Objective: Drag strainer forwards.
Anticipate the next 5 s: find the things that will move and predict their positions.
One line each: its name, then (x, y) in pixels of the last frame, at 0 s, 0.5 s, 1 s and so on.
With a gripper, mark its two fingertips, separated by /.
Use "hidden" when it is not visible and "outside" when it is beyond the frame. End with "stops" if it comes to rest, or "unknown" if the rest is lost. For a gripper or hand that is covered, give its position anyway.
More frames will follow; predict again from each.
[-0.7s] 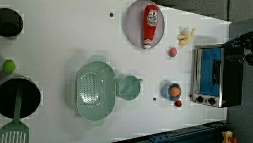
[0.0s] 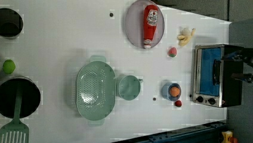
green oval strainer: (96, 91) (96, 91) (96, 91) (96, 91) (96, 90) (96, 85) (95, 73) (94, 62) (93, 50) (92, 41) (92, 41)
black robot gripper: (221, 59)/(230, 76) (175, 64)/(185, 81) (129, 68)/(139, 86) (104, 69)/(113, 88) (91, 69)/(97, 88) (87, 64)/(92, 84) (83, 49)/(88, 70) (84, 37)/(87, 58) (84, 24)/(86, 46) (86, 16)/(88, 38) (96, 22)/(101, 44)

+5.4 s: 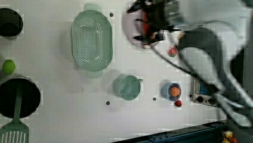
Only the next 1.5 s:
black robot gripper: (127, 12)/(133, 38) (189, 9)/(197, 35) (210, 28)/(217, 50) (222, 39)/(229, 58)

